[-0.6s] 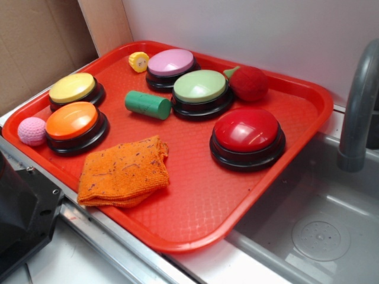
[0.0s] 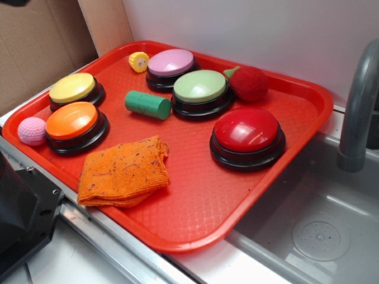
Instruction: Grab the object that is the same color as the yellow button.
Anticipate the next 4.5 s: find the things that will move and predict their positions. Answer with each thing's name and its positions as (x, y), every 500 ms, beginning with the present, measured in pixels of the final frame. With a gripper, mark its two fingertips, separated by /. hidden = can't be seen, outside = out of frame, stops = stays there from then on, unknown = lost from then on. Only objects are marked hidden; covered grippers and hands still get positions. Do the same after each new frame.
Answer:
yellow toy corn piece: (139, 62) (139, 62) (139, 62) (139, 62) (139, 62) (138, 62) (137, 62) (129, 53) (115, 39) (103, 27)
robot's right gripper: outside/(27, 4) (28, 8)/(75, 4) (58, 22)/(103, 11) (94, 46)/(132, 33) (111, 60)/(145, 46) (124, 73)/(156, 60) (129, 72)/(154, 61) (124, 72)/(150, 63) (102, 39)/(132, 34) (97, 44)/(128, 43)

